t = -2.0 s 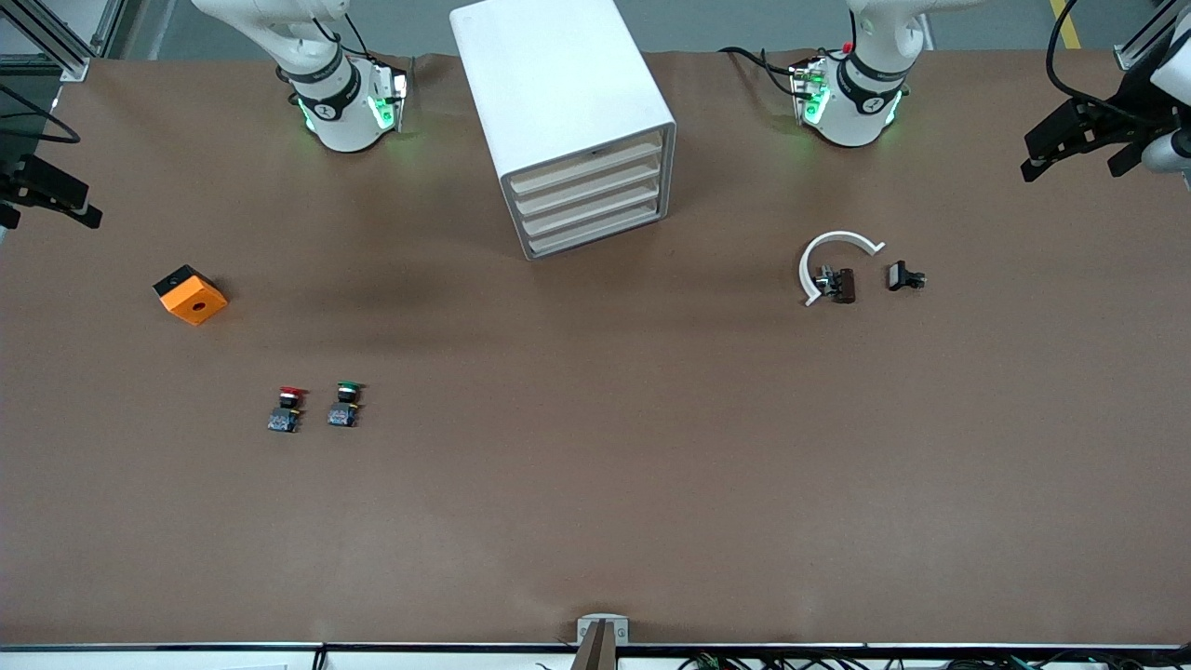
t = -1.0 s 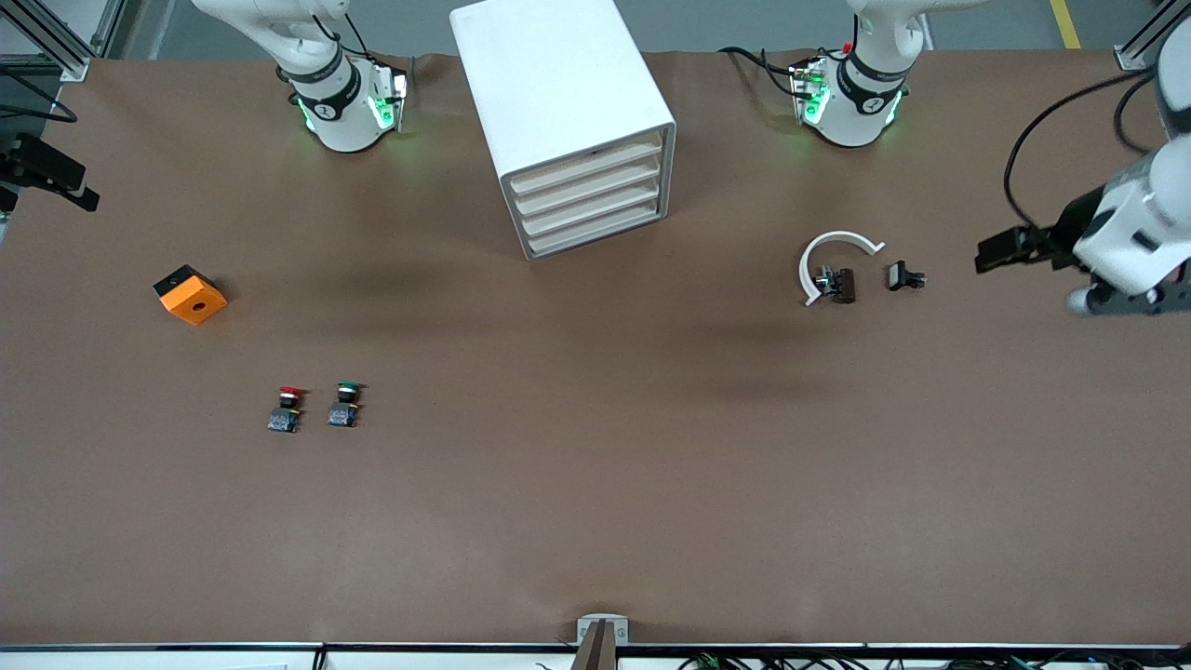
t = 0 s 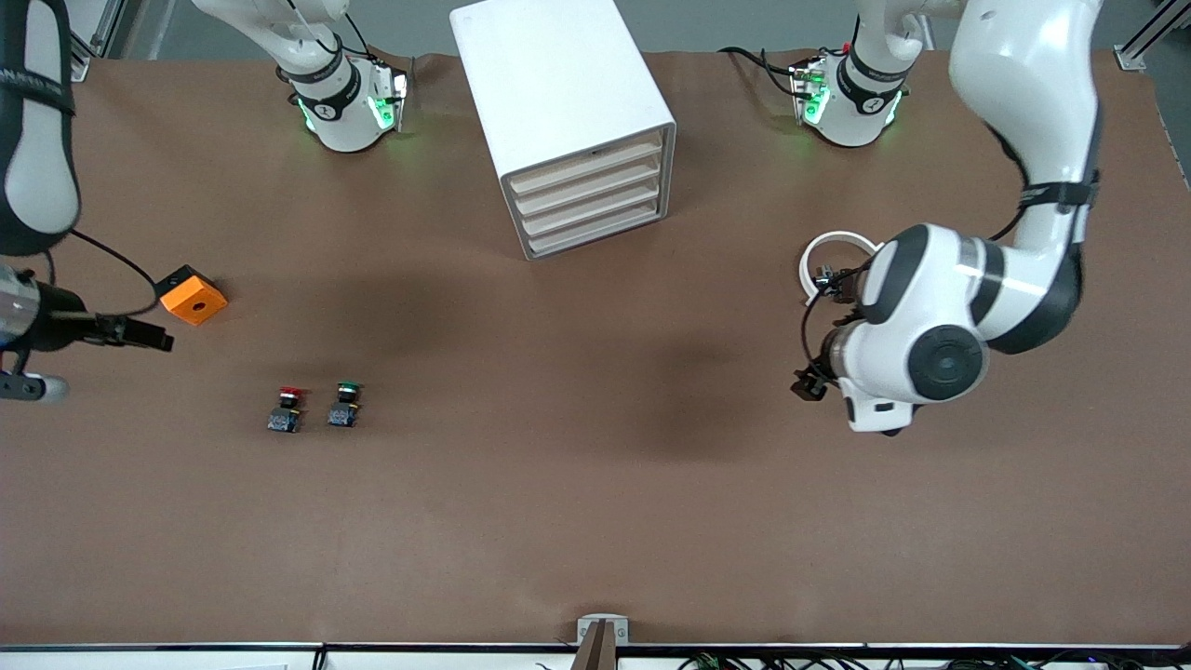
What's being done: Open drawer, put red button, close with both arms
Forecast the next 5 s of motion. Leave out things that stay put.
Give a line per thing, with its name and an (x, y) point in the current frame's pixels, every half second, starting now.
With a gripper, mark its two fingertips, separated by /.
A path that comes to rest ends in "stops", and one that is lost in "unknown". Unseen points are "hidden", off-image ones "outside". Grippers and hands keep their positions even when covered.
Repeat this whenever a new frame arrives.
red push button: (287, 409) (287, 409) (287, 409) (287, 409) (287, 409) (287, 409) (288, 397) (349, 377) (383, 373) (424, 364) (475, 343)
white cabinet drawer: (569, 130) (569, 130) (569, 130) (569, 130) (569, 130) (569, 130) (569, 130) (569, 130) (571, 135) (595, 188) (610, 224)
robot's left gripper: (800, 373)/(834, 326) (726, 346)/(734, 293) (687, 301)/(688, 252) (667, 288)/(663, 241) (652, 274)/(644, 231) (625, 243)/(617, 206) (611, 226)/(606, 195) (593, 201)/(590, 179) (592, 190)/(591, 184) (619, 244)/(618, 238) (639, 280)/(637, 272)
robot's right gripper: (110, 340)/(170, 346) (183, 391)/(235, 398) (231, 417)/(279, 423) (261, 421)/(307, 430) (270, 420)/(305, 426) (278, 421)/(298, 424) (273, 414)/(294, 419) (336, 388)/(356, 398) (369, 383)/(388, 396) (405, 376)/(424, 390) (454, 363)/(472, 378)

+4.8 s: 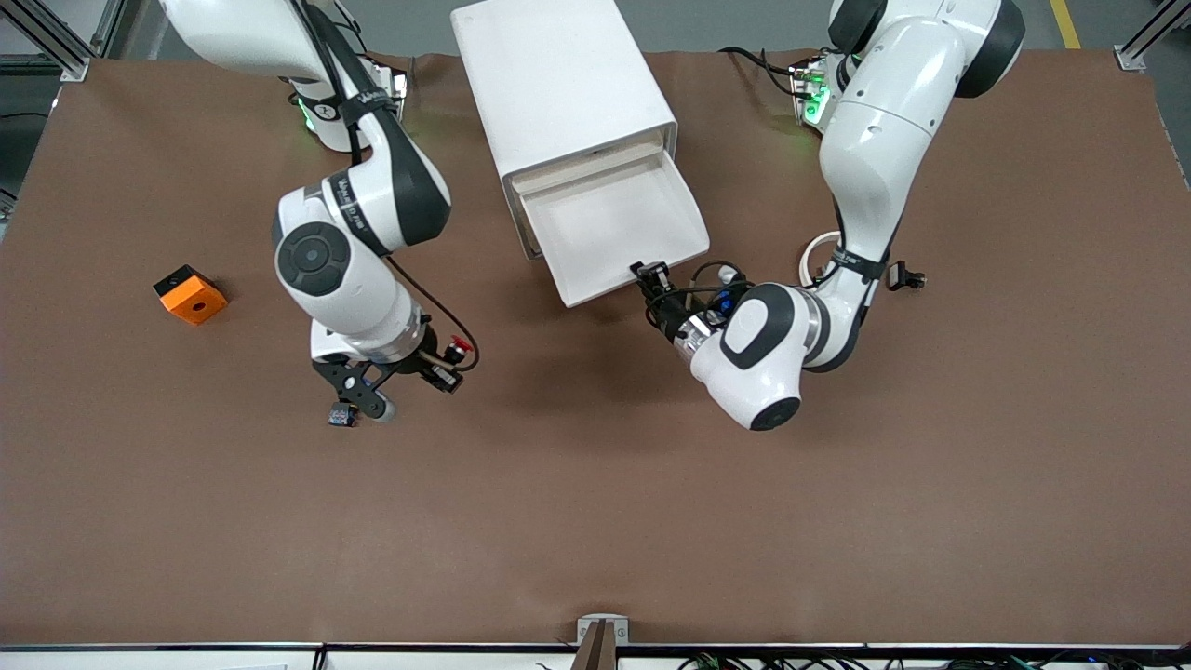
red push button: (449, 359) (511, 322) (574, 284) (623, 251) (633, 244) (633, 244) (633, 244) (633, 244) (623, 225) hidden hidden
white cabinet drawer: (610, 223) (609, 226) (607, 228) (607, 229) (607, 229) (607, 229) (607, 229) (607, 229) (598, 210) (580, 160) (571, 133)
robot's left gripper: (635, 271)/(633, 265) (652, 305)/(647, 281) (689, 344)/(685, 294) (793, 376)/(792, 311) (829, 357)/(845, 295) (815, 355)/(839, 300) (753, 365)/(780, 319) (688, 332)/(726, 296) (632, 293)/(675, 267) (598, 236)/(643, 217) (584, 214)/(628, 195)
robot's right gripper: (433, 371)/(451, 385) (492, 344)/(510, 359) (557, 298)/(574, 313) (601, 260)/(617, 276) (610, 252)/(626, 267) (610, 238)/(641, 267) (554, 260)/(601, 292) (386, 312)/(447, 334) (176, 324)/(246, 331) (51, 314)/(123, 315) (17, 310)/(93, 312)

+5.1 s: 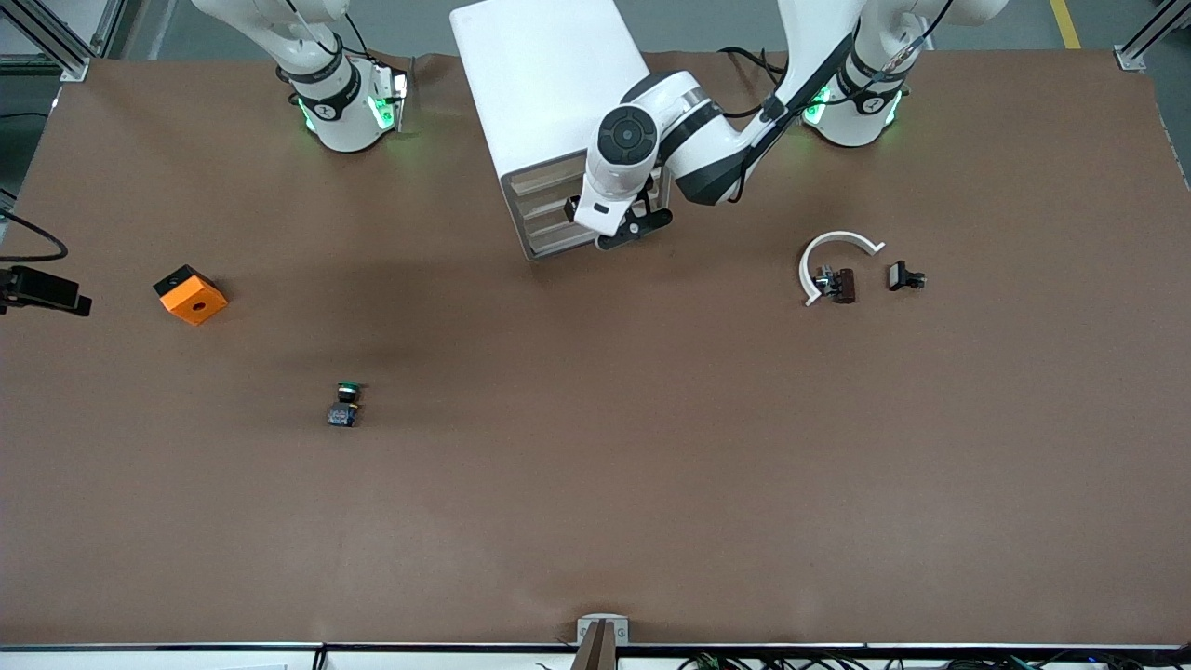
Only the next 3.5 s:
robot's left gripper: (582, 214)/(626, 195) (623, 294)/(666, 267) (775, 381)/(812, 339) (961, 376)/(1011, 335) (1038, 302)/(1115, 278) (1039, 223)/(1121, 213) (1010, 183)/(1091, 177) (1012, 185)/(1092, 179)
robot's right gripper: (9, 307)/(87, 308) outside/(61, 281) (12, 256)/(89, 264) (16, 236)/(93, 244) (38, 219)/(113, 227) (48, 209)/(121, 217) stops

